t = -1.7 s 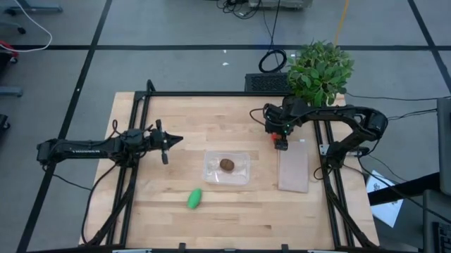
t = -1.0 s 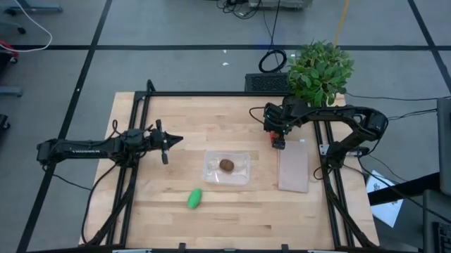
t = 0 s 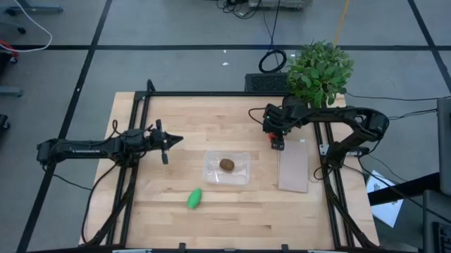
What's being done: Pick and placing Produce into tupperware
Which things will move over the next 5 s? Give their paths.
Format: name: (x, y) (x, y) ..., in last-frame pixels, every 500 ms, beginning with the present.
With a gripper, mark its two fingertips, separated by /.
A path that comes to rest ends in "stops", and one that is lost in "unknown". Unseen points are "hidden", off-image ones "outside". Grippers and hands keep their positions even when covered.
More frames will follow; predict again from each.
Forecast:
red tomato: (273, 136) (264, 135) (255, 134) (261, 121) (274, 113) (289, 110) (303, 109) (308, 118) (300, 127) (293, 137) (287, 143)
robot's right gripper: (271, 140)/(272, 130) (264, 138)/(265, 128) (254, 138)/(254, 127) (256, 126)/(257, 114) (270, 116)/(271, 104) (283, 113)/(285, 100) (300, 115)/(302, 102) (302, 123)/(304, 111) (293, 133)/(293, 122) (287, 140)/(286, 130) (283, 149)/(280, 137)

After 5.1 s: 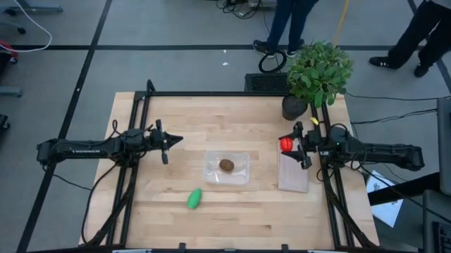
red tomato: (286, 144) (285, 145) (281, 142) (266, 140) (252, 139) (240, 140) (234, 151) (237, 155) (239, 157) (238, 159) (236, 160)
robot's right gripper: (282, 149)/(280, 138) (282, 150)/(280, 139) (277, 146)/(276, 135) (260, 145)/(259, 134) (245, 144)/(243, 133) (236, 146)/(234, 136) (232, 157)/(229, 147) (237, 162)/(233, 151) (241, 164)/(235, 154) (234, 161)/(229, 150) (231, 165)/(225, 156)

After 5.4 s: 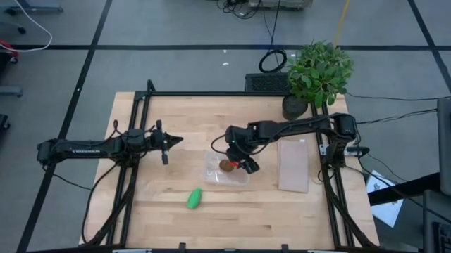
robot's right gripper: (237, 166)/(232, 156) (238, 168)/(232, 159) (238, 170)/(232, 161) (240, 171)/(234, 162) (238, 172)/(233, 162) (237, 173)/(233, 163) (240, 175)/(235, 166) (239, 174)/(234, 164) (239, 174)/(234, 162) (236, 169)/(231, 157) (234, 162)/(233, 161)

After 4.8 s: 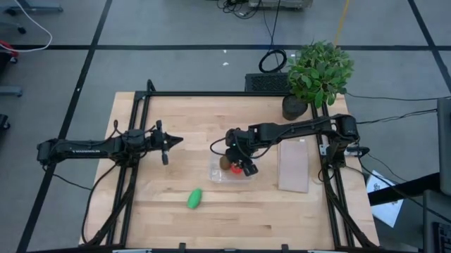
robot's left gripper: (183, 139)/(183, 140) (183, 139)/(183, 140) (183, 139)/(183, 140) (183, 139)/(183, 140) (183, 140)/(183, 140) (183, 140)/(183, 140) (183, 140)/(183, 141) (183, 140)/(183, 141) (183, 140)/(183, 140) (180, 142)/(179, 143) (181, 138)/(178, 150)
robot's right gripper: (235, 165)/(232, 157) (231, 161)/(231, 161) (245, 126)/(245, 126) (266, 123)/(266, 123) (272, 134)/(272, 134) (276, 132)/(276, 132) (279, 133)/(279, 133) (279, 136)/(279, 136) (279, 140)/(279, 140) stops

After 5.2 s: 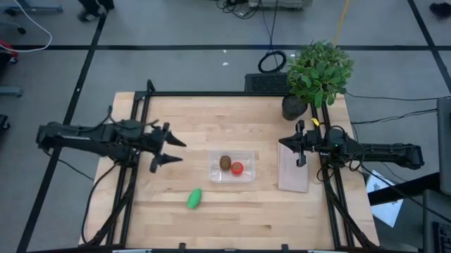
robot's left gripper: (186, 146)/(183, 160) (190, 170)/(188, 182) (187, 184)/(186, 195) (190, 190)/(193, 198) (193, 191)/(199, 198) (190, 192)/(197, 198) (188, 196)/(199, 204) (188, 195)/(199, 203) (188, 192)/(201, 201) (188, 194)/(200, 203) (190, 197)/(202, 207)

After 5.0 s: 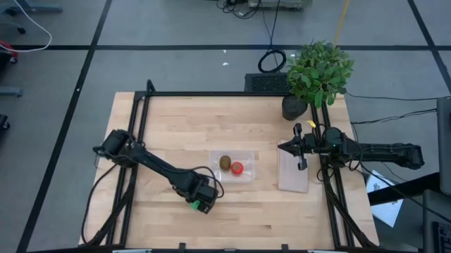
green oval fruit: (196, 199) (194, 198) (196, 193) (204, 173) (200, 161) (189, 150) (173, 139) (163, 134) (165, 132) (169, 138) (174, 145)
robot's left gripper: (190, 197)/(202, 207) (192, 198)/(200, 205) (193, 195)/(198, 201) (207, 171)/(210, 180) (202, 158)/(202, 169) (196, 145)/(195, 158) (178, 132)/(177, 145) (171, 127)/(172, 140) (172, 126)/(173, 138) (177, 134)/(176, 145) (181, 141)/(180, 152)

